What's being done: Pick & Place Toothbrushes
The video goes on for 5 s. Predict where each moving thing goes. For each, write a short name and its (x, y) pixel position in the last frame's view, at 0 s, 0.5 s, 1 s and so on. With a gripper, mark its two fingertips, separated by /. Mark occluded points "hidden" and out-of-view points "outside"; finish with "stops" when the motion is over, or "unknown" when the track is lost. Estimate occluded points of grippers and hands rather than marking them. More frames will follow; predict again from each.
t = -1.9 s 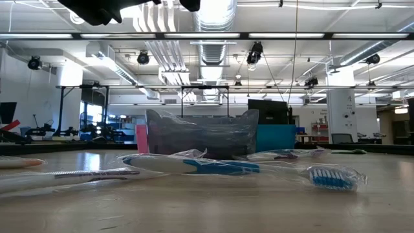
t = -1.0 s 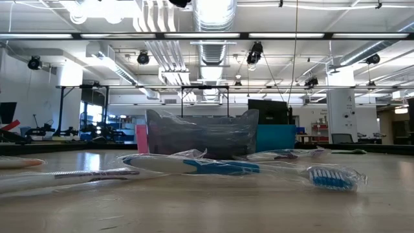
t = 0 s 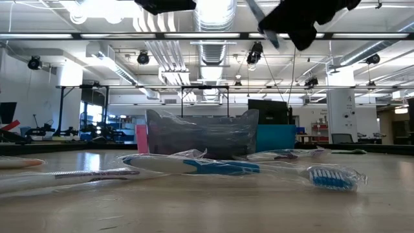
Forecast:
wrapped blue and white toothbrush: (256, 12) (254, 52) (256, 72) (245, 69) (245, 69) (244, 69) (242, 71) (239, 73) (219, 78) (198, 83) (198, 98)
robot's left gripper: (195, 6)/outside (192, 30)/(188, 24) (194, 37)/(186, 31) (213, 44)/(202, 37) (224, 76)/(217, 75) (221, 67)/(218, 66) (219, 68)/(218, 67) (215, 70)/(215, 70) (195, 81)/(195, 81) (183, 82)/(183, 82) (185, 97)/(185, 97)
robot's right gripper: (259, 26)/(259, 27) (279, 76)/(278, 77) (295, 92)/(294, 93) (279, 88)/(279, 89) (274, 86)/(274, 87) (275, 87)/(274, 87) (274, 86)/(274, 87) (275, 84)/(272, 87) (284, 39)/(278, 51) outside/(285, 15) outside/(286, 10)

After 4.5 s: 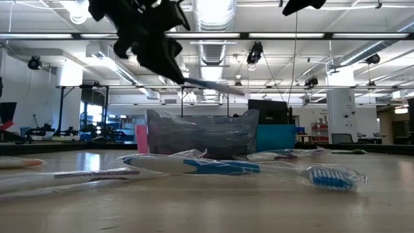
wrapped blue and white toothbrush: (198, 83) (198, 98) (198, 112) (199, 124) stops
robot's left gripper: (183, 82)/(183, 82) (185, 97)/(185, 97) (186, 120)/(185, 120) (190, 119)/(183, 122) (187, 103)/(181, 107) (171, 44)/(166, 41) (144, 23)/(132, 12) (106, 43)/(87, 32) (95, 62)/(75, 51) (96, 60)/(77, 49) (97, 60)/(78, 49)
robot's right gripper: outside/(285, 15) outside/(286, 10) outside/(288, 12) outside/(288, 14) outside/(288, 14) (293, 3)/(290, 16) (299, 18)/(291, 28) (316, 61)/(306, 62) (309, 95)/(302, 93) (300, 133)/(292, 131) (302, 170)/(294, 165)

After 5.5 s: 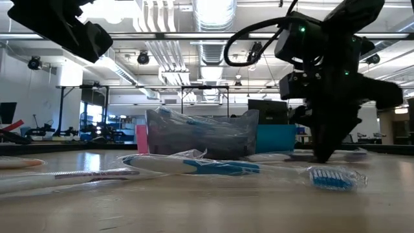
wrapped purple and white toothbrush: (305, 156) (279, 103) (253, 51) (220, 26) (201, 17) (201, 8) (201, 8) (198, 20) (193, 47) (186, 72) (179, 95)
robot's left gripper: (97, 59)/(78, 48) (101, 54)/(83, 41) (118, 27)/(104, 7) (151, 34)/(147, 10) (164, 38)/(161, 12) (191, 26)/(189, 1) (188, 25)/(187, 22) (194, 32)/(193, 29) (202, 61)/(202, 59) (192, 79)/(193, 77) (185, 101)/(186, 100)
robot's right gripper: (323, 167)/(322, 167) (361, 147)/(360, 147) (292, 73)/(291, 72) (236, 21)/(235, 20) (219, 10)/(219, 9) (220, 4)/(219, 3) (220, 3)/(220, 3) (221, 5)/(220, 3) (254, 32)/(253, 22) (281, 31)/(286, 21) (280, 30)/(286, 22)

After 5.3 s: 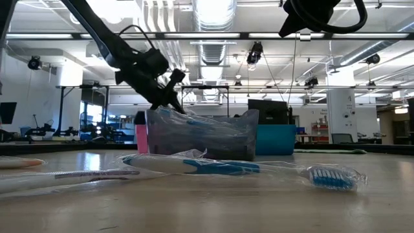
robot's left gripper: (184, 118)/(186, 117) (182, 124)/(184, 122) (179, 127)/(185, 120) (181, 110)/(187, 99) (178, 73)/(180, 61) (159, 16)/(158, 2) outside outside outside outside (154, 8)/outside
robot's right gripper: (281, 35)/(287, 27) (282, 35)/(287, 27) (281, 35)/(287, 27) (280, 33)/(285, 26) (269, 9)/(273, 5) outside outside outside outside (262, 16)/(255, 30) (269, 78)/(261, 90)

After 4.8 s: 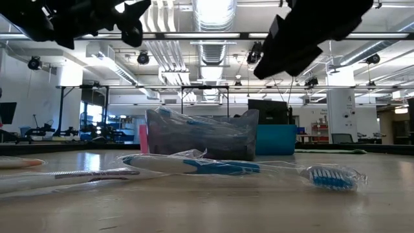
wrapped blue and white toothbrush: (240, 170) (239, 170) (235, 168) (252, 90) (246, 23) (225, 9) (209, 5) (194, 0) (195, 0) hidden hidden
robot's left gripper: (151, 3)/outside (154, 7)/outside (154, 7)/outside (154, 8)/outside (154, 11)/outside (156, 29)/(149, 6) (185, 10)/outside (210, 12)/outside (213, 9)/outside outside outside
robot's right gripper: (265, 59)/(259, 70) (265, 131)/(255, 137) (269, 195)/(262, 189) (287, 122)/(286, 122) (296, 25)/(295, 24) (249, 2)/(248, 0) outside outside outside outside outside

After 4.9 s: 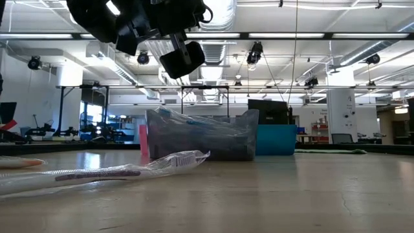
wrapped blue and white toothbrush: hidden (197, 0) (230, 10) (236, 6) (234, 4) (233, 2) (231, 0) (232, 0) (260, 0) (311, 39) (309, 50)
robot's left gripper: outside outside (241, 13)/(240, 12) (246, 8)/(245, 7) (244, 7)/(244, 6) outside outside outside outside (221, 17)/(212, 17) (234, 13)/(227, 38)
robot's right gripper: outside outside outside outside outside outside outside outside outside (306, 37)/(305, 38) (294, 49)/(294, 50)

